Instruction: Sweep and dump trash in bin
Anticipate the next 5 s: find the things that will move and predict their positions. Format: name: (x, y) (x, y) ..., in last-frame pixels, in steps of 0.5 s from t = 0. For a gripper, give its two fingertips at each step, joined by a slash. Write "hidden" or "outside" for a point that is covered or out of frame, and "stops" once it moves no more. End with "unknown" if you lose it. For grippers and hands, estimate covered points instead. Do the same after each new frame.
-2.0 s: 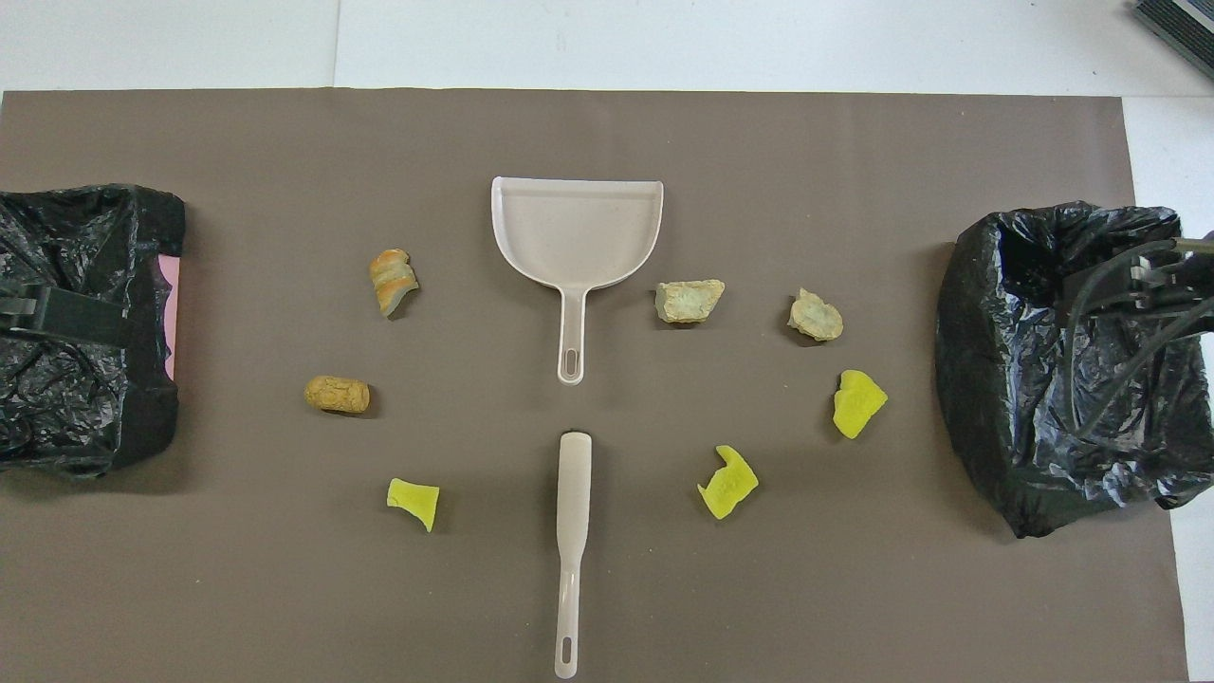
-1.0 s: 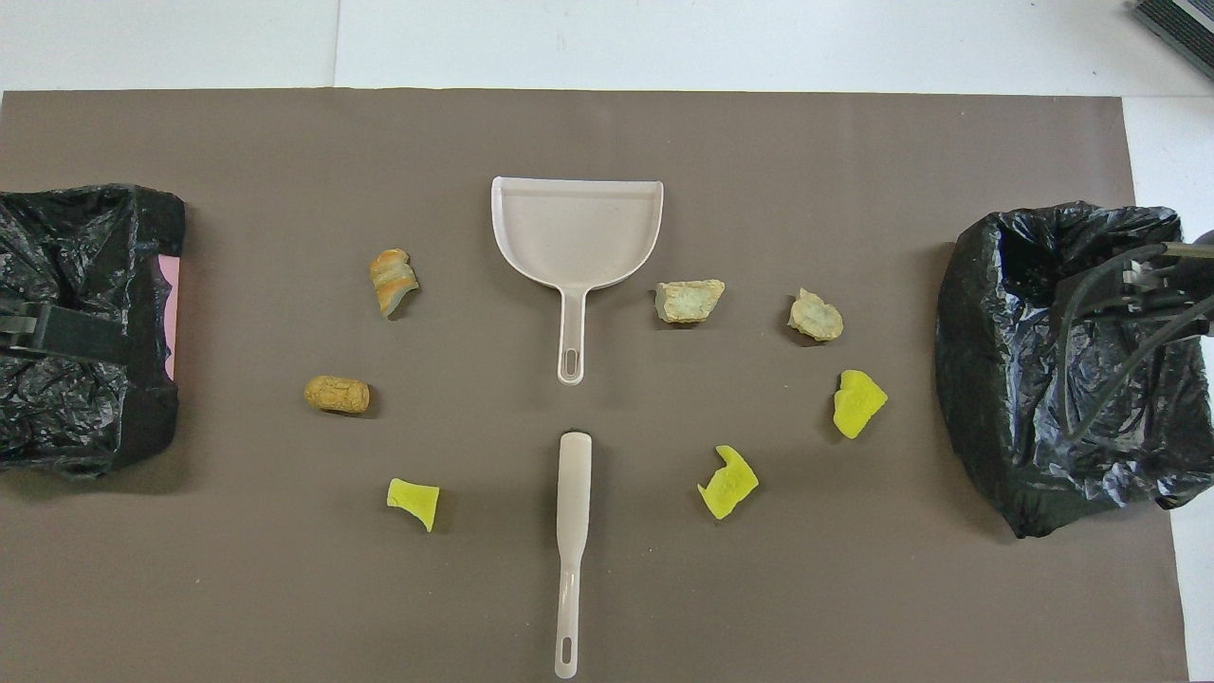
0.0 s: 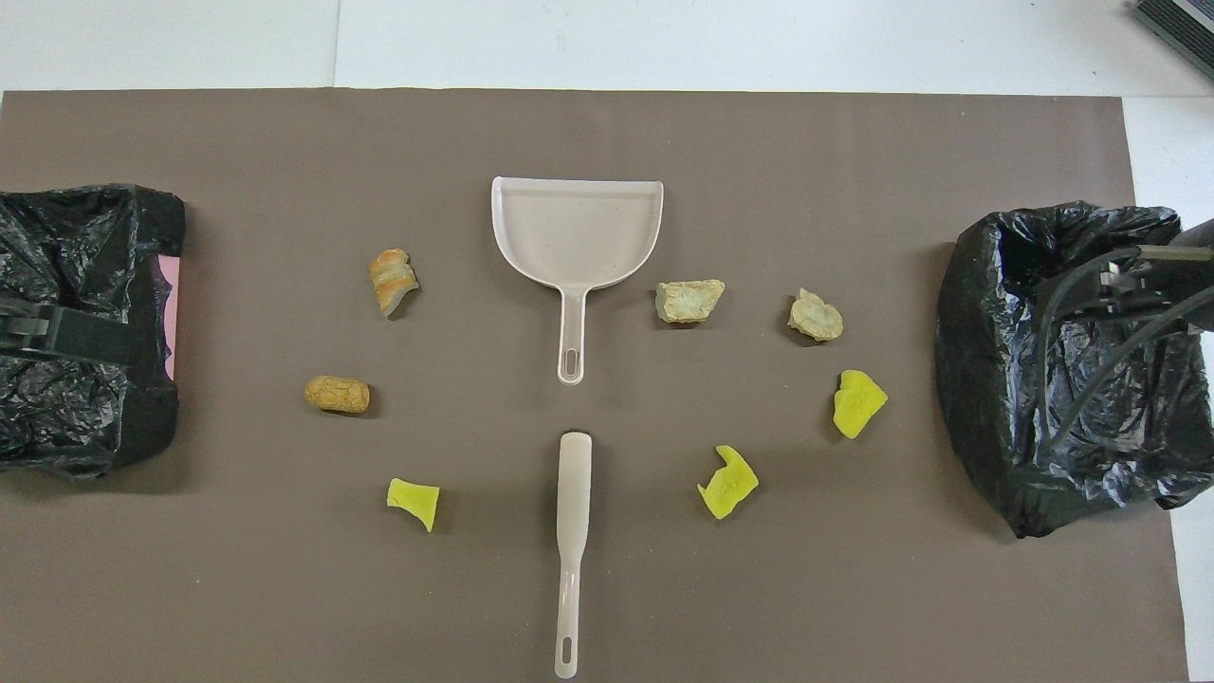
beige dustpan: (577, 262) (577, 262) (577, 262) (577, 262) (577, 262) (577, 262) (577, 262) (579, 259) (582, 254) (591, 240) (615, 226)
beige hand brush: (571, 550) (571, 550) (571, 550) (571, 550) (571, 550) (571, 550) (550, 555) (484, 562) (400, 565) (390, 571) (412, 563)
robot's left gripper: (127, 351)/(11, 340) (225, 389)/(114, 371) (451, 487)/(359, 469) (566, 580)/(486, 560) (602, 614)/(529, 596) (585, 613)/(548, 604) (560, 620)/(539, 616) (481, 606)/(458, 607) (430, 635)/(406, 645) (440, 611)/(421, 629) (483, 575)/(471, 595)
robot's right gripper: (1138, 327)/(1037, 319) (1064, 301)/(967, 301) (943, 269)/(852, 268) (813, 266)/(732, 255) (712, 276)/(637, 254) (608, 313)/(540, 295) (589, 322)/(537, 309) (582, 324)/(555, 319) (592, 315)/(568, 314) (612, 310)/(587, 312) (690, 297)/(666, 309)

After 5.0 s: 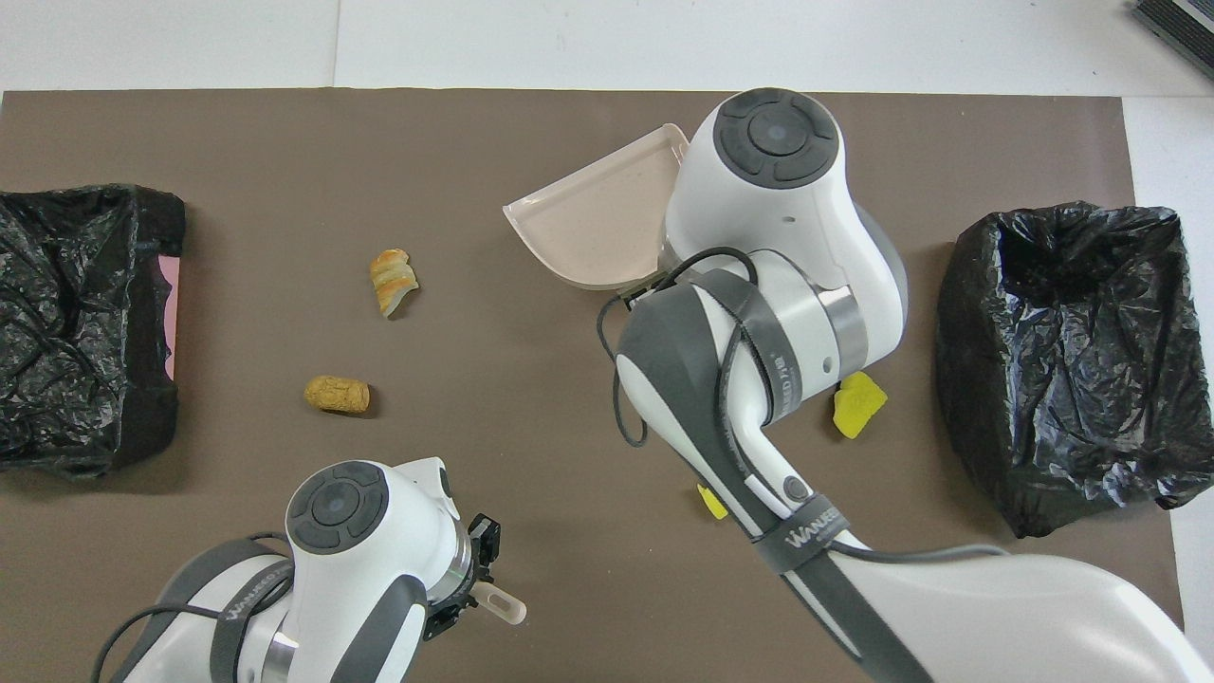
beige dustpan: (615, 226) (651, 272) (657, 328) (653, 373) (646, 412) (647, 421) (640, 420) (633, 421) (618, 421) stops
beige hand brush: (412, 563) (415, 483) (404, 413) (367, 387) (309, 377) (244, 376) (300, 401) (388, 421) (494, 453) (494, 434) (388, 341)
brown oval nugget: (338, 393) hidden hidden hidden (336, 364) (334, 364) (351, 363) (422, 370) (539, 394) (576, 405) (575, 406)
yellow sponge scrap: hidden hidden hidden hidden (410, 374) (410, 374) (410, 374) (467, 382) (582, 415) (623, 429) (622, 429)
robot's left gripper: (483, 575)/(471, 595) (493, 480)/(486, 500) (487, 400)/(480, 421) (463, 427)/(449, 445) (349, 431)/(328, 445) (253, 433)/(230, 437) (312, 466)/(291, 469) (405, 470)/(384, 472) (515, 518)/(494, 519) (540, 519)/(519, 520) (383, 398)/(361, 396)
robot's right gripper: (690, 297)/(666, 309) (752, 304)/(739, 324) (765, 326)/(760, 351) (739, 372)/(739, 396) (723, 391)/(724, 416) (724, 395)/(725, 419) (720, 400)/(720, 424) (709, 409)/(708, 433) (698, 412)/(696, 436) stops

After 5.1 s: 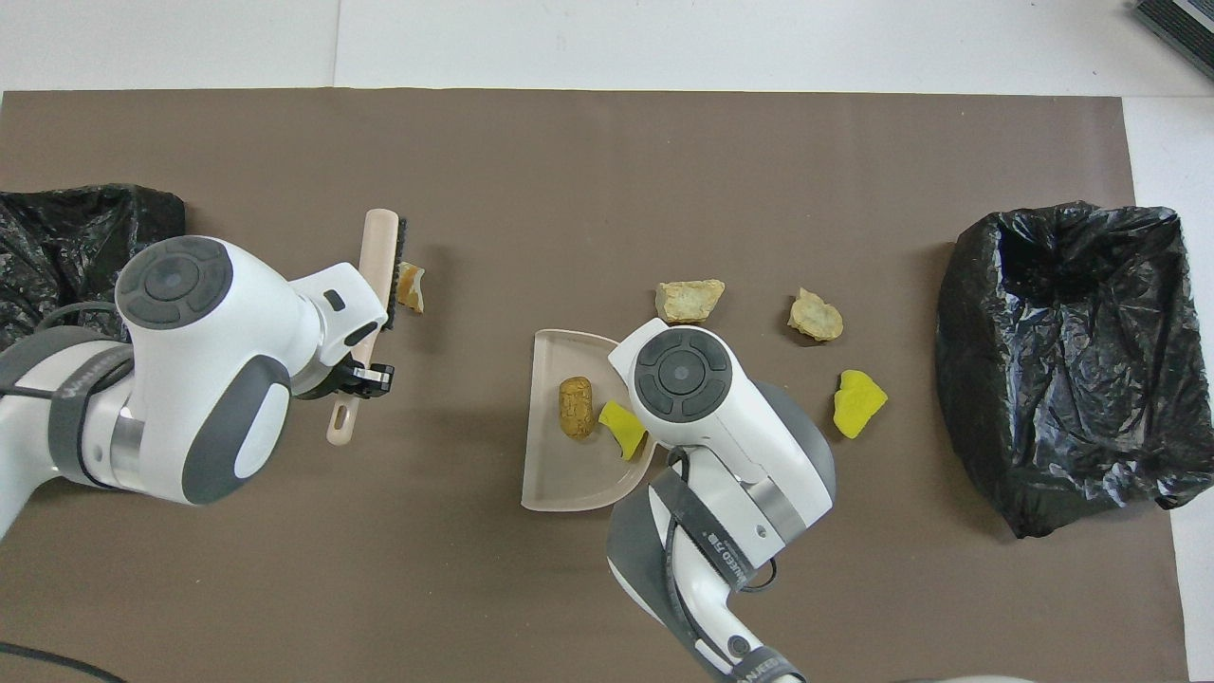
beige dustpan: (613, 421) (613, 421) (613, 421) (613, 421) (613, 421) (615, 415) (622, 398) (674, 358) (751, 328) (846, 308) (934, 317)
beige hand brush: (366, 323) (304, 289) (353, 334) (454, 403) (498, 448) (486, 457) (468, 465) (518, 543) (539, 603) (548, 613) (548, 613)
striped croissant piece: (398, 283) (398, 283) (429, 305) (512, 383) (552, 424) (554, 418) (560, 400) (612, 366) (688, 341) (782, 323) (866, 334)
brown oval nugget: (575, 406) (575, 406) (575, 406) (579, 406) (589, 405) (593, 398) (599, 381) (652, 341) (730, 311) (824, 291) (909, 299)
yellow sponge scrap: (622, 429) (622, 429) (622, 429) (624, 429) (626, 431) (629, 424) (637, 406) (694, 365) (775, 335) (871, 315) (959, 324)
robot's left gripper: (359, 384)/(338, 381) (278, 340)/(259, 331) (323, 387)/(306, 377) (423, 463)/(408, 451) (489, 510)/(471, 502) (481, 512)/(460, 510) (483, 525)/(461, 526) (533, 608)/(512, 609) (553, 672)/(531, 674) (562, 680)/(541, 681) (587, 672)/(524, 677)
robot's right gripper: (693, 414)/(691, 438) (693, 414)/(691, 438) (693, 414)/(691, 438) (693, 414)/(691, 438) (694, 415)/(692, 438) (694, 414)/(692, 438) (708, 390)/(706, 414) (763, 340)/(762, 366) (859, 301)/(861, 327) (960, 282)/(963, 309) (1056, 285)/(1061, 314)

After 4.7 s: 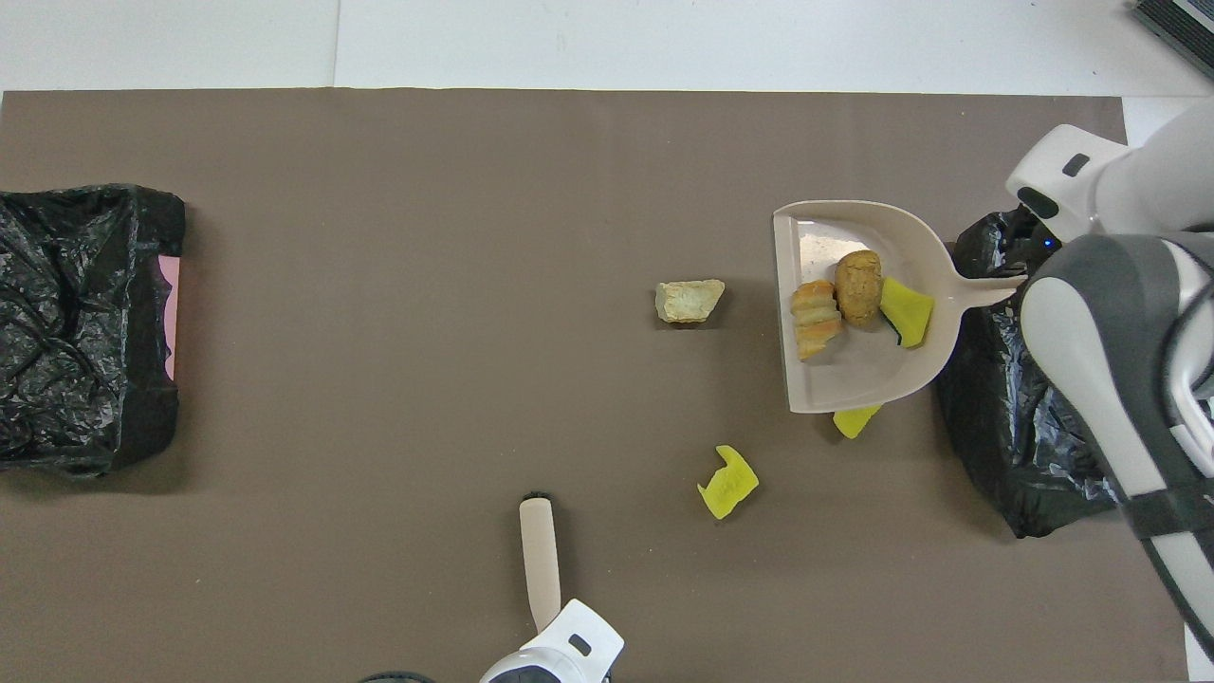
beige dustpan: (880, 304) (968, 325) (1077, 349) (1190, 358) (1204, 376) (1203, 392) (1204, 380) (1155, 364) (1022, 340) (870, 317) (751, 303)
striped croissant piece: (816, 319) (897, 343) (1003, 366) (1130, 377) (1090, 387) (1081, 394) (1078, 395) hidden (1077, 395) hidden (1077, 395)
brown oval nugget: (857, 286) (942, 308) (1047, 328) (1181, 341) (1195, 359) (1129, 369) (1146, 384) hidden hidden hidden (1157, 389)
yellow sponge scrap: (905, 311) (993, 332) (1098, 355) hidden hidden (1170, 415) (1159, 435) (1158, 443) hidden hidden (1159, 444)
robot's left gripper: (566, 679)/(538, 681) (598, 653)/(523, 655) (535, 492)/(452, 489) (347, 341)/(255, 324) (194, 308)/(89, 279) (142, 310)/(32, 281) (133, 309)/(21, 281) stops
robot's right gripper: (996, 277)/(1000, 304) (1091, 294)/(1098, 323) (1203, 317)/(1210, 346) outside outside outside outside outside (1164, 338)/(1161, 368) (982, 363)/(967, 387) (814, 381)/(791, 394)

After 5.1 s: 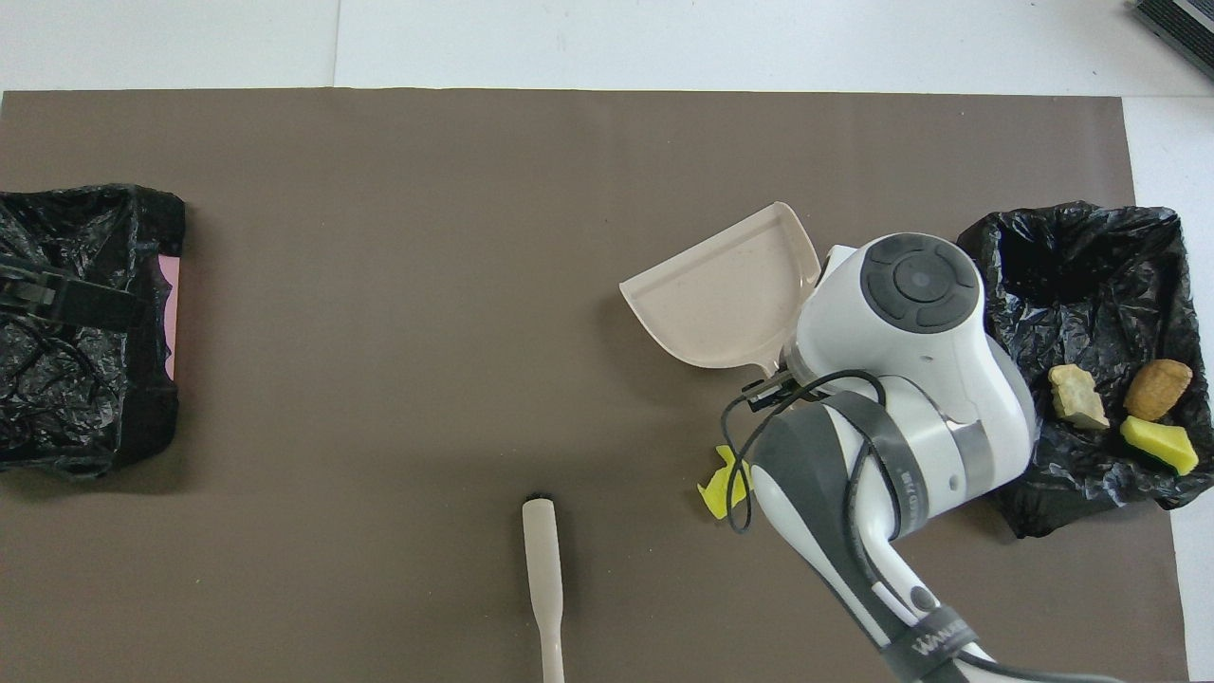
beige dustpan: (736, 302) (633, 293) (556, 307) (556, 307) (556, 307) (556, 307) (556, 307) (556, 307) (556, 306) (548, 289) (513, 263)
beige hand brush: (548, 613) (548, 613) (548, 613) (548, 613) (548, 613) (548, 613) (548, 613) (548, 613) (548, 613) (560, 603) (629, 562)
robot's left gripper: (129, 311)/(18, 284) (129, 311)/(18, 284) (130, 312)/(18, 284) (129, 315)/(17, 287) (159, 310)/(49, 284) (357, 296)/(262, 282) (519, 319)/(438, 317) (589, 369)/(518, 371) (578, 391)/(541, 392) (553, 384)/(529, 382) (460, 370)/(437, 358)
robot's right gripper: (792, 382)/(769, 392) (661, 375)/(637, 379) (571, 374)/(547, 374) (594, 351)/(533, 349) (611, 405)/(533, 407) (593, 523)/(514, 531) (599, 620)/(525, 631) (591, 649)/(528, 659) (565, 661)/(545, 664) (569, 653)/(549, 655) (627, 619)/(606, 619)

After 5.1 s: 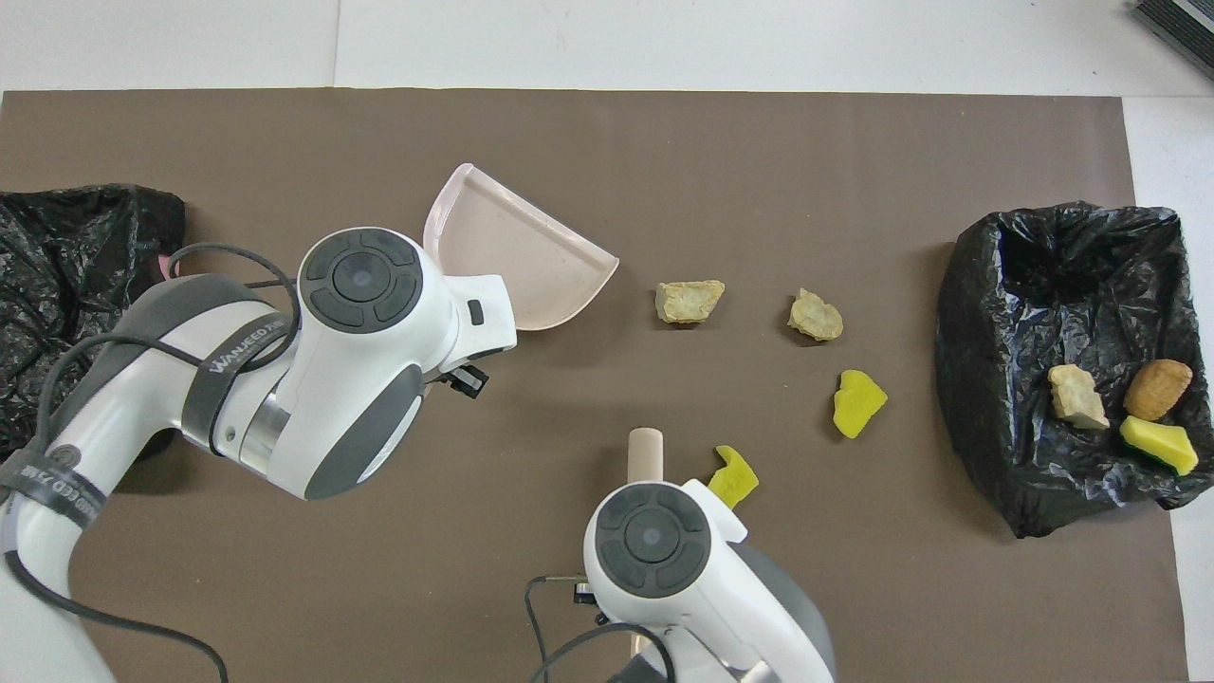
beige dustpan: (505, 262) (494, 306) (508, 370) (517, 382) (518, 392) (515, 401) (513, 408) stops
beige hand brush: (647, 552) (781, 494) (897, 446) (884, 451) (811, 454) (702, 455) (622, 450) (661, 424) (801, 364) (907, 319) (856, 328)
yellow sponge wedge: (857, 402) hidden (857, 402) (841, 405) (769, 411) (662, 419) (560, 432) (514, 442) stops
pale oblong bread chunk: (689, 300) (689, 300) (689, 300) (689, 300) (689, 300) (689, 300) (689, 300) (693, 299) (746, 283) stops
robot's left gripper: (447, 370)/(425, 356) (386, 369)/(374, 348) (390, 405)/(385, 382) (403, 414)/(400, 390) (403, 416)/(401, 392) (400, 428)/(398, 405) (396, 440)/(393, 417) stops
robot's right gripper: (647, 606)/(626, 605) (780, 536)/(758, 534) (899, 480)/(878, 478) (923, 493)/(903, 492) (825, 480)/(806, 481) (722, 477)/(705, 481) (613, 482)/(595, 485) (671, 451)/(653, 451) (816, 395)/(796, 398) (941, 345)/(923, 353) (877, 346)/(862, 356)

